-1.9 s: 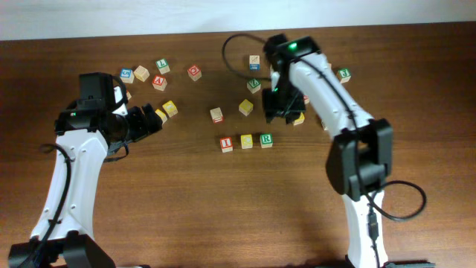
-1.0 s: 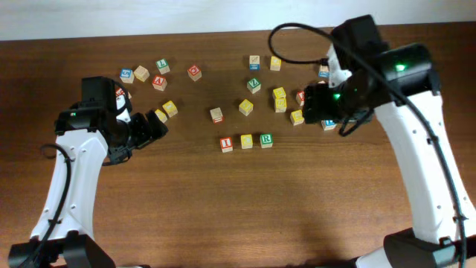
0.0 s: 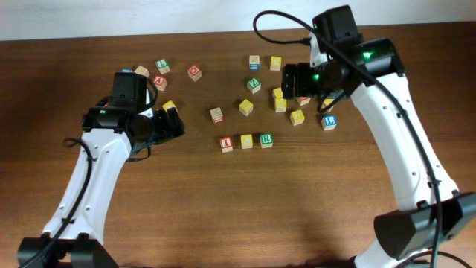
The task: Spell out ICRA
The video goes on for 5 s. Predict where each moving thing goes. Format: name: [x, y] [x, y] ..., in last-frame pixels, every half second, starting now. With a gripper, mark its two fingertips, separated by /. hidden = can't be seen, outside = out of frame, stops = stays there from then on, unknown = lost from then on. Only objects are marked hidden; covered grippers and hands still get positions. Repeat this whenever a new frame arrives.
red letter A block: [303, 98] [303, 98] [303, 98] hidden hidden [304, 102] [292, 131] [288, 134] [287, 133] [287, 130] [286, 126]
robot's right gripper: [285, 88]/[323, 88] [286, 89]/[319, 81] [291, 98]/[309, 94] [292, 104]/[307, 101] [298, 100]/[305, 98] [303, 100]/[308, 99] [280, 137]/[287, 136] [281, 135]/[289, 134] [281, 135]/[290, 135] [280, 125]/[290, 125] [305, 129]/[305, 129]

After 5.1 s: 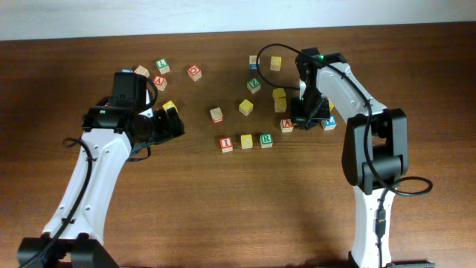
red letter A block: [286, 126] [286, 126] [286, 126] [286, 127] [282, 134] [279, 139] [276, 141] stops
robot's left gripper: [146, 141]/[180, 127] [146, 141]/[180, 127] [146, 141]/[180, 127] [146, 141]/[180, 127] [146, 141]/[180, 127] [146, 141]/[180, 127] [146, 141]/[180, 127] [146, 141]/[180, 127] [146, 141]/[180, 127] [184, 132]/[194, 129] [208, 147]/[208, 147]
robot's right gripper: [302, 128]/[302, 128] [291, 112]/[311, 114] [276, 128]/[292, 128] [279, 126]/[287, 126] [281, 141]/[289, 141] [275, 140]/[282, 140] [269, 143]/[278, 143] [269, 144]/[279, 144] [307, 88]/[331, 89] [319, 104]/[355, 103] [306, 131]/[307, 131]

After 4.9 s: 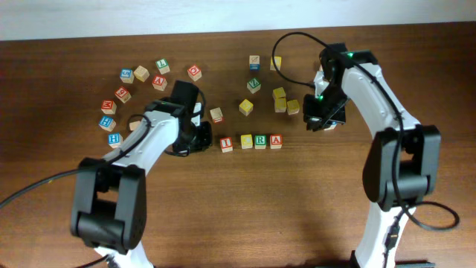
red letter A block: [276, 141] [276, 141] [271, 141] [267, 142] stops
robot's left gripper: [205, 146]/[205, 146] [214, 148]/[214, 148] [220, 146]/[220, 146] [226, 145]/[226, 145] [224, 144]/[224, 144] [227, 158]/[227, 158] [231, 150]/[231, 150] [232, 147]/[232, 147] [220, 139]/[220, 139] [224, 138]/[224, 138] [227, 142]/[227, 142]
robot's right gripper: [309, 128]/[309, 128] [294, 144]/[294, 144] [279, 146]/[279, 146] [276, 146]/[276, 146] [273, 148]/[273, 148] [273, 147]/[273, 147] [273, 146]/[273, 146] [273, 146]/[273, 146] [273, 146]/[273, 146] [273, 146]/[273, 146] [273, 141]/[273, 141]

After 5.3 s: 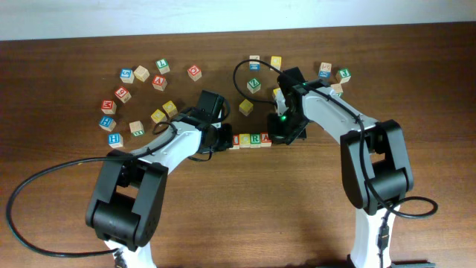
robot's left gripper: [226, 143]/[226, 143] [220, 146]/[220, 146] [230, 157]/[230, 157] [233, 156]/[233, 156] [233, 156]/[233, 156] [233, 155]/[233, 155] [232, 154]/[232, 154] [211, 142]/[211, 142] [215, 143]/[215, 143] [220, 140]/[220, 140] [224, 141]/[224, 141]

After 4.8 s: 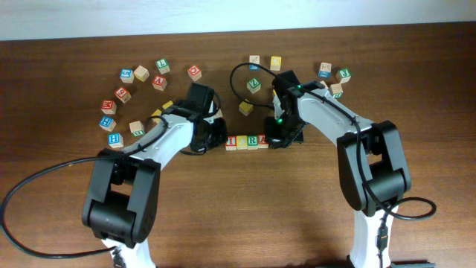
robot's left gripper: [223, 141]/[223, 141] [224, 141]/[224, 141] [222, 141]/[222, 141] [207, 135]/[207, 135] [192, 147]/[192, 147] [228, 161]/[228, 161] [230, 155]/[230, 155] [229, 153]/[229, 153] [229, 153]/[229, 153] [199, 140]/[199, 140] [211, 139]/[211, 139]
robot's right gripper: [271, 147]/[271, 147] [271, 147]/[271, 147] [270, 148]/[271, 148] [286, 149]/[287, 149] [302, 123]/[302, 123] [291, 142]/[291, 142] [290, 143]/[291, 143] [290, 143]/[291, 143] [290, 143]/[290, 143] [285, 146]/[285, 146] [277, 144]/[277, 144]

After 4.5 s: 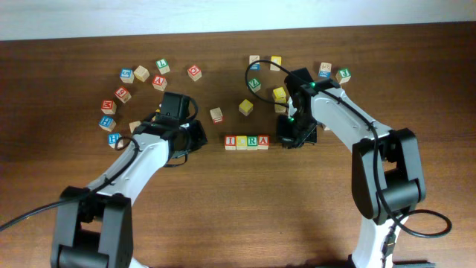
robot's left gripper: [199, 140]/[199, 140] [211, 139]/[211, 139] [215, 140]/[215, 140] [221, 142]/[221, 142] [222, 143]/[222, 143] [220, 143]/[220, 143] [158, 136]/[169, 131] [123, 158]/[162, 141] stops
robot's right gripper: [285, 146]/[285, 146] [277, 144]/[277, 144] [276, 145]/[276, 145] [269, 145]/[269, 145] [269, 143]/[269, 143] [271, 144]/[277, 144] [290, 129]/[329, 132] [355, 200]/[401, 196] [356, 202]/[402, 198] [357, 166]/[403, 166] [343, 161]/[386, 154]

